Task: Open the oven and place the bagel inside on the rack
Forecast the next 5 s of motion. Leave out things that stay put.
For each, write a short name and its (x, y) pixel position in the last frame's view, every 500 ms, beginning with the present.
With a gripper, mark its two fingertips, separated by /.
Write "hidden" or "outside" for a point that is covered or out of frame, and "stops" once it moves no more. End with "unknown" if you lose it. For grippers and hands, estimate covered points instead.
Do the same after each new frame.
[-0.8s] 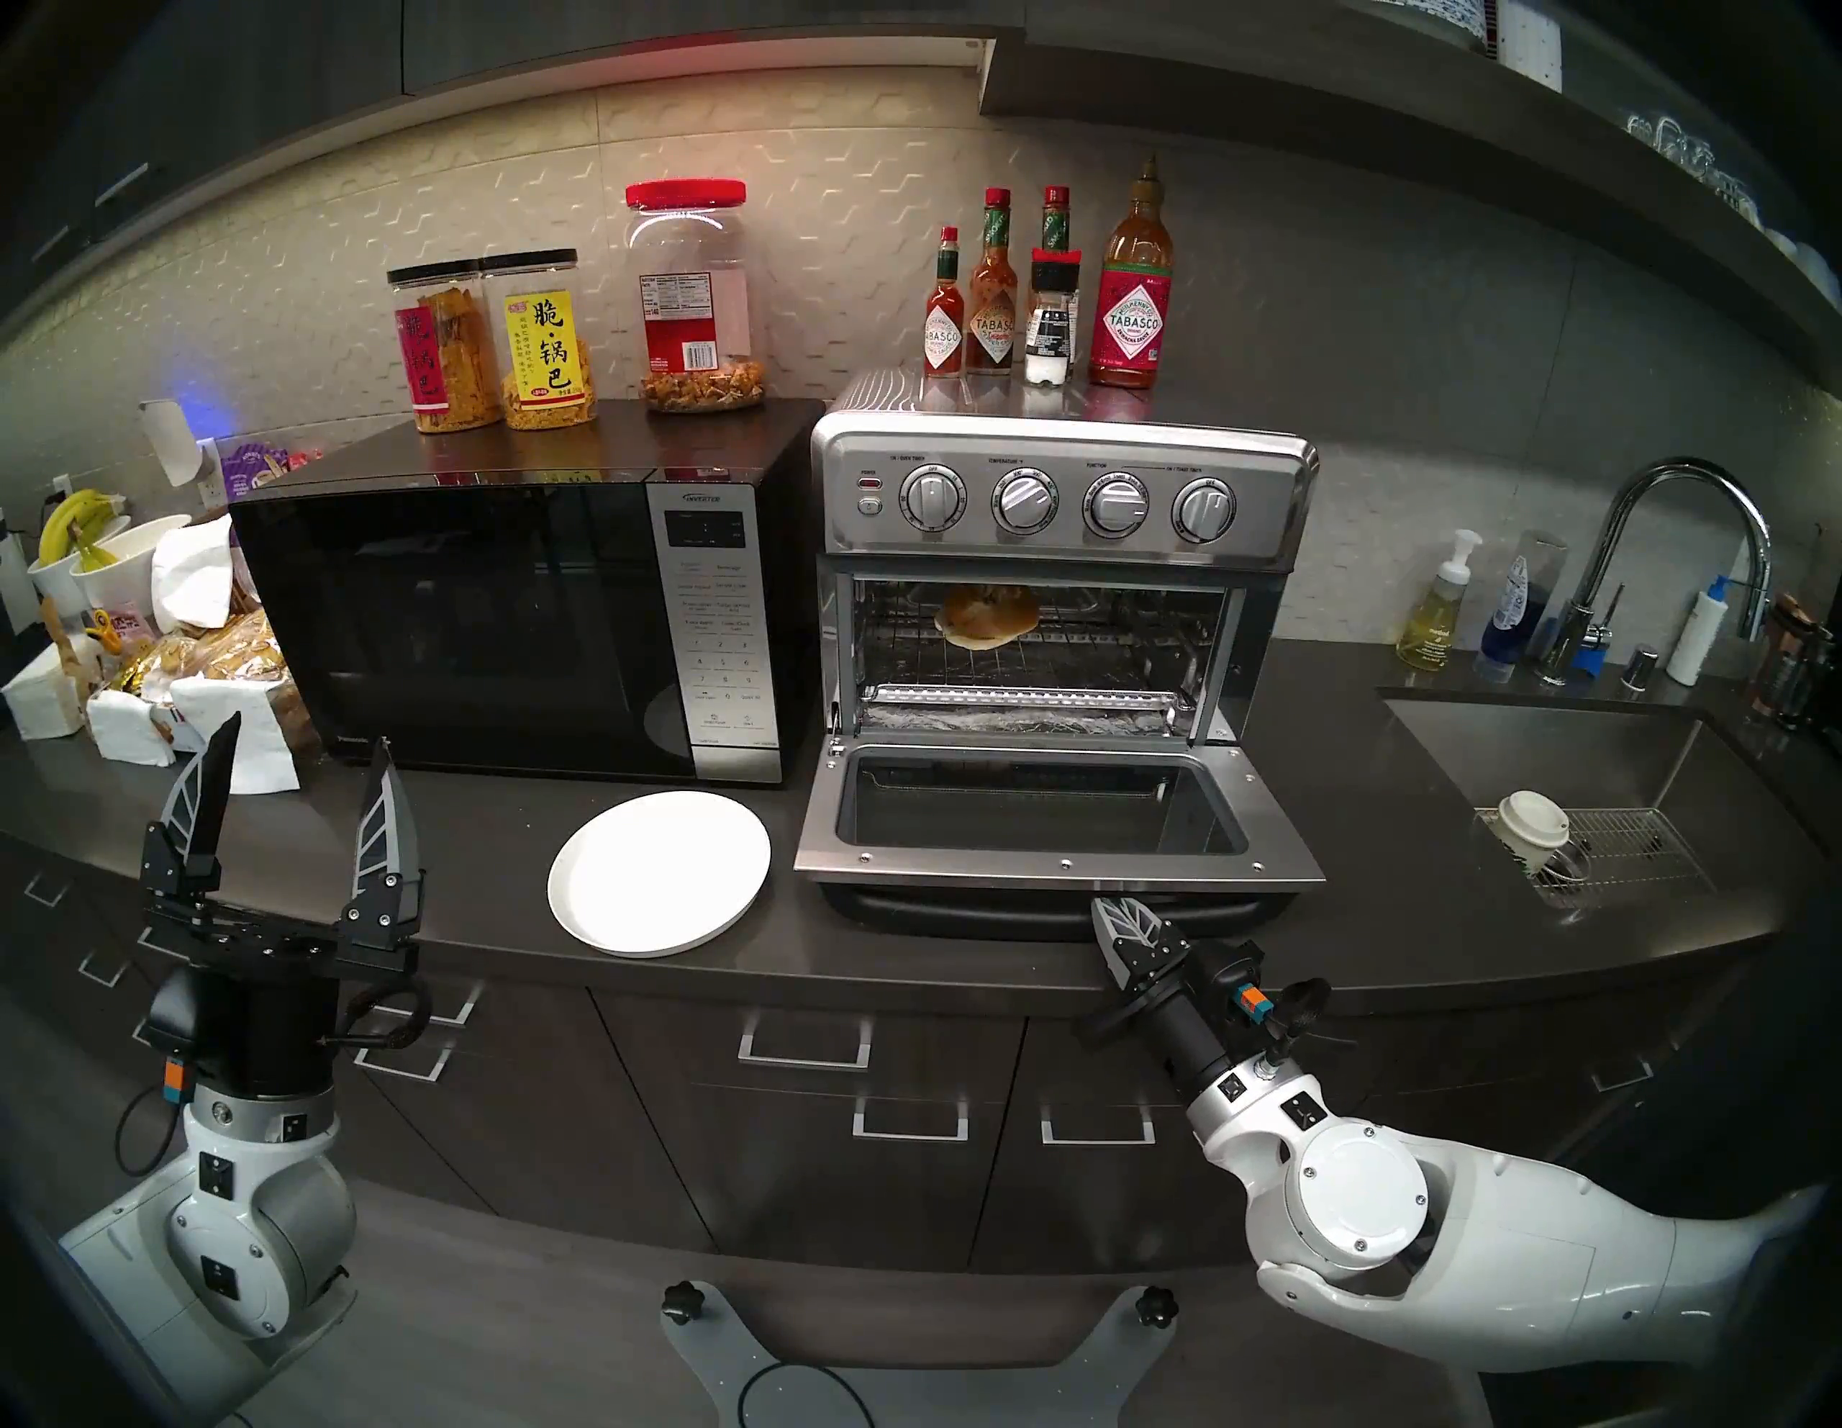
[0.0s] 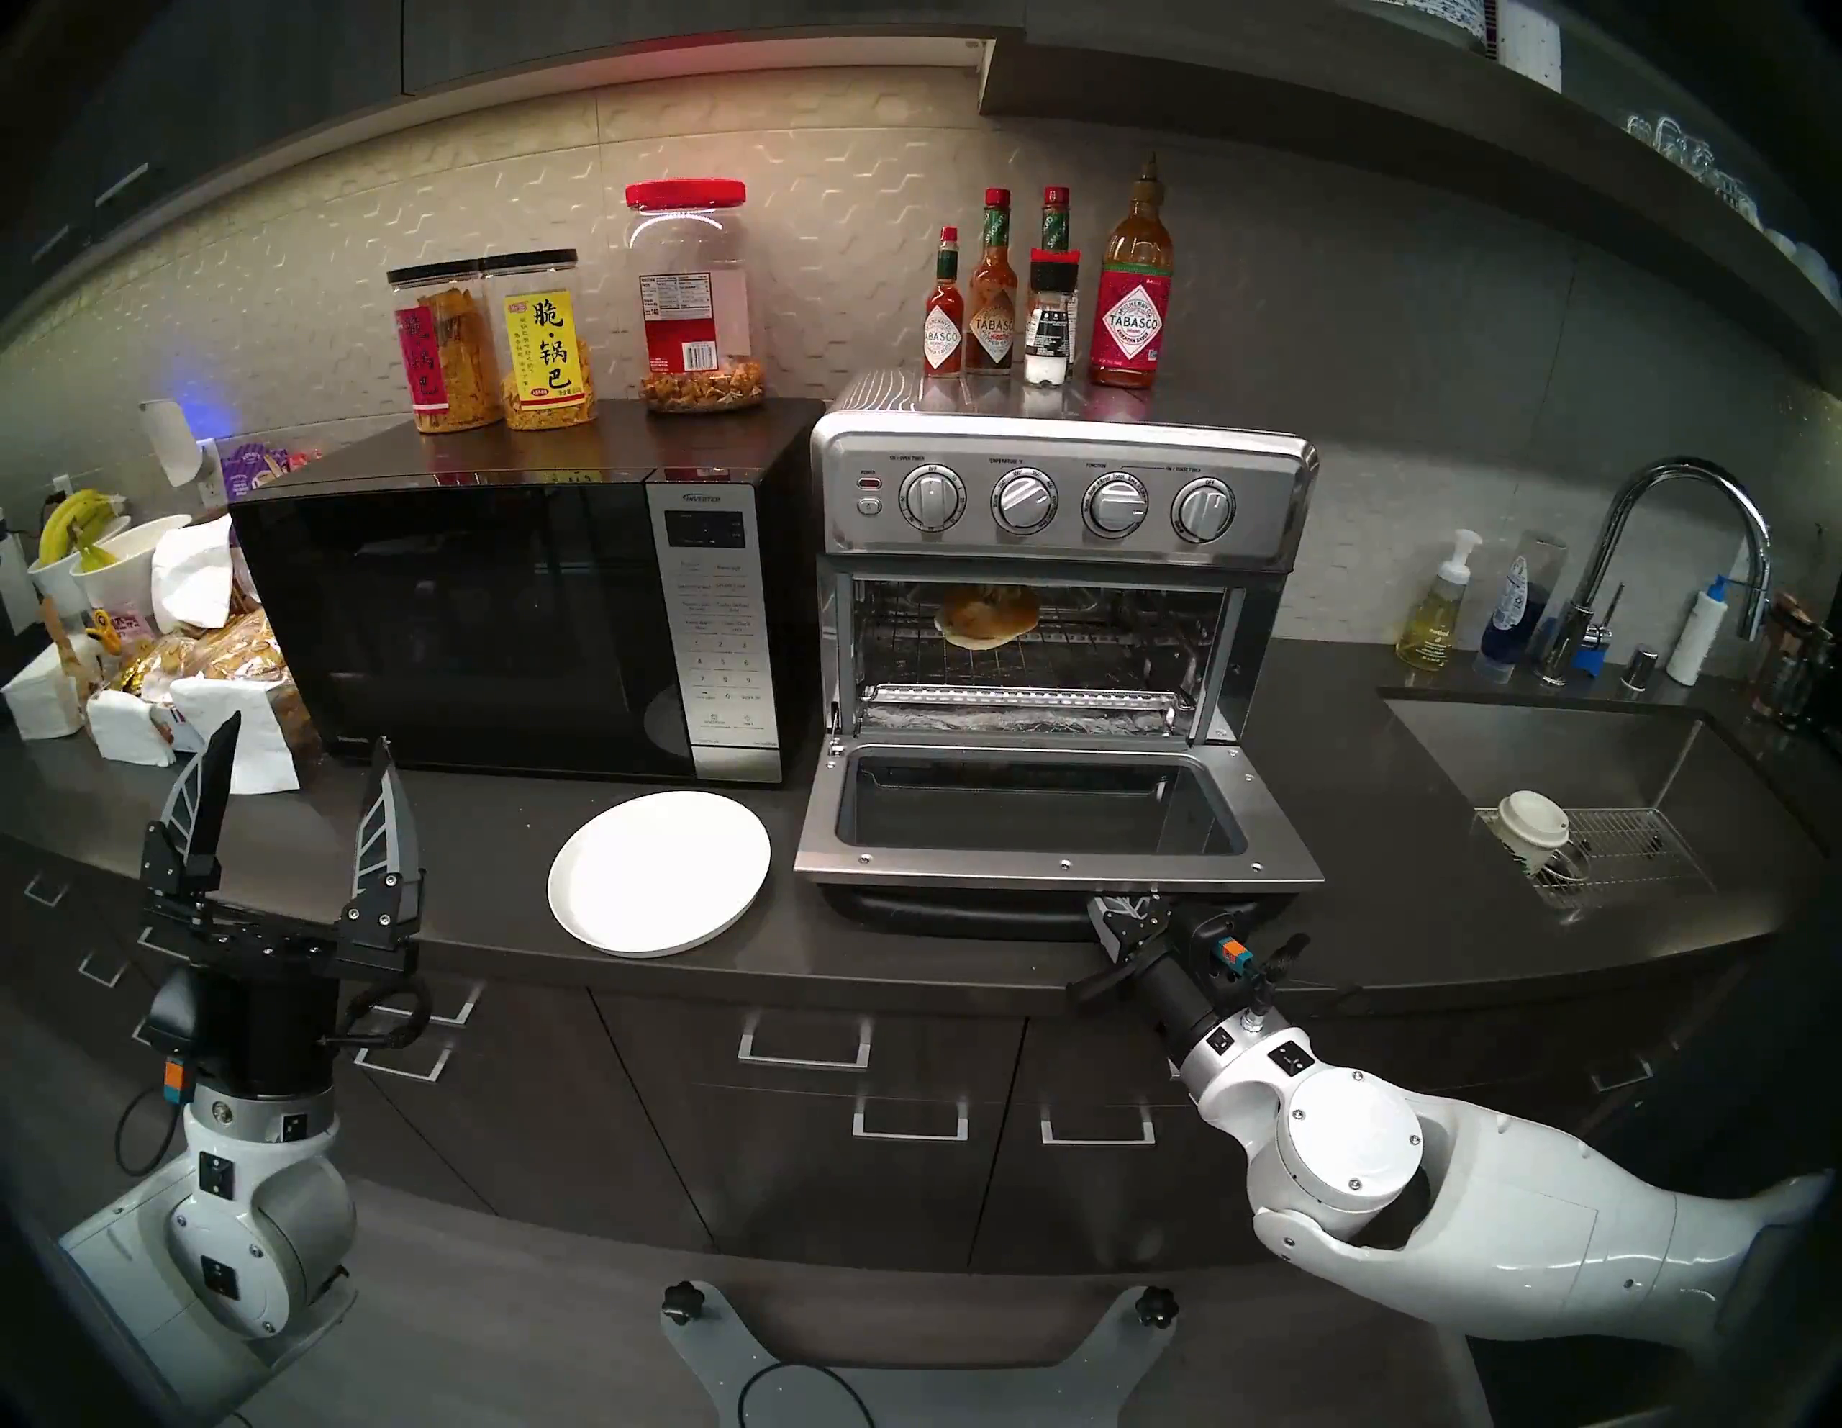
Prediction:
toaster oven door: (1048, 815) (1050, 806) (1053, 785) (1056, 757) (1053, 723) (1050, 687) (1048, 665) stops
robot's right gripper: (1086, 870)/(1083, 871) (1083, 862)/(1080, 863) (1093, 820)/(1090, 822) (1100, 772)/(1097, 773) (1125, 703)/(1122, 705) (1249, 549)/(1246, 549) (1279, 512)/(1276, 513) (1262, 628)/(1259, 629) (1307, 679)/(1304, 679) (1327, 741)/(1324, 741) (1330, 816)/(1327, 816)

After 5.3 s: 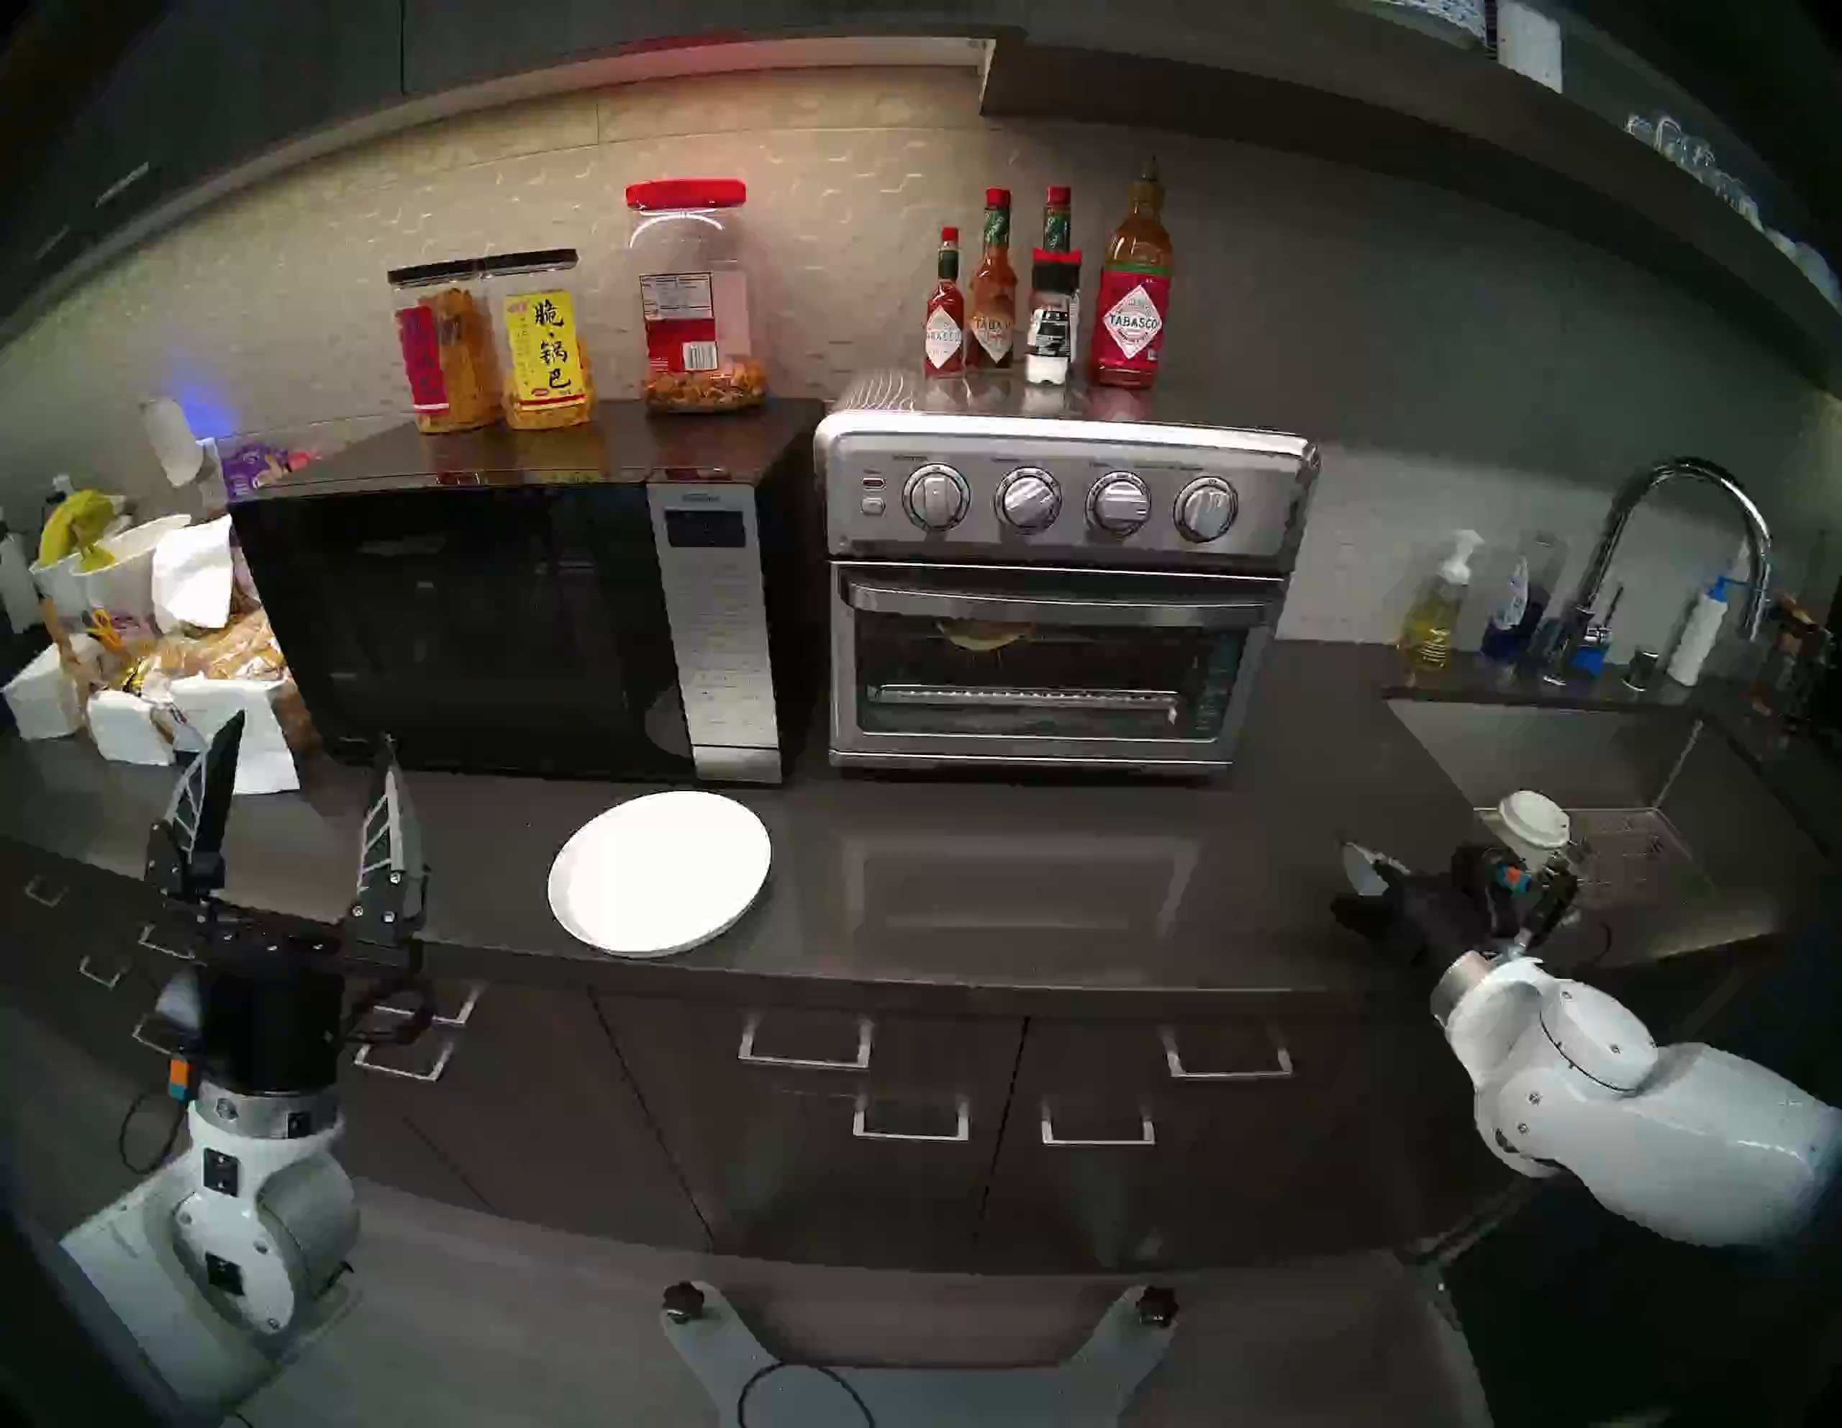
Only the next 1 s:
robot's right gripper: (1342, 844)/(1339, 844) (1392, 848)/(1389, 847) (1477, 834)/(1474, 833)

